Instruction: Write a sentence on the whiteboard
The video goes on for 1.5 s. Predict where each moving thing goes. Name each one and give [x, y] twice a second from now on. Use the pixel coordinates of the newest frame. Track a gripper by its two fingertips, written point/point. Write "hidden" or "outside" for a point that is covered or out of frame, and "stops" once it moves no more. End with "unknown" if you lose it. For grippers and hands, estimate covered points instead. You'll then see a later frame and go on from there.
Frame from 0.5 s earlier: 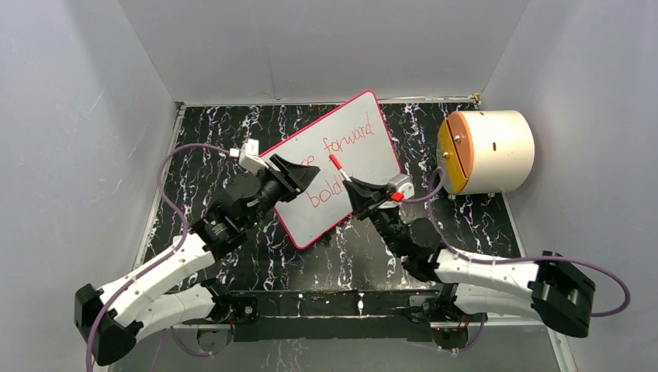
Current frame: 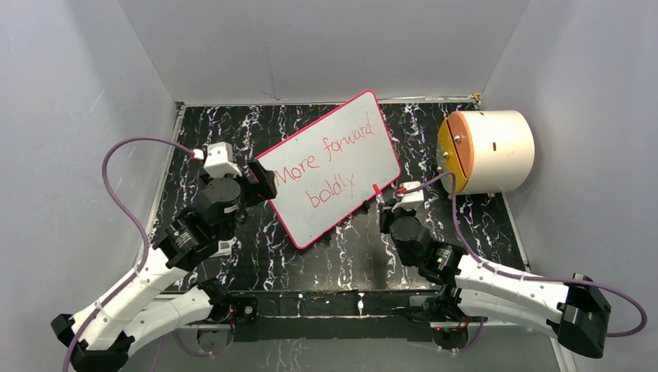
red and white marker: [383, 201] hidden [395, 235] [395, 235]
robot's left gripper: [242, 177]/[272, 170] [202, 187]/[235, 179] [196, 189]/[229, 180] [178, 196]/[210, 188]
robot's right gripper: [382, 202]/[385, 202] [396, 227]/[400, 228] [385, 216]/[412, 220] [414, 189]/[448, 193]

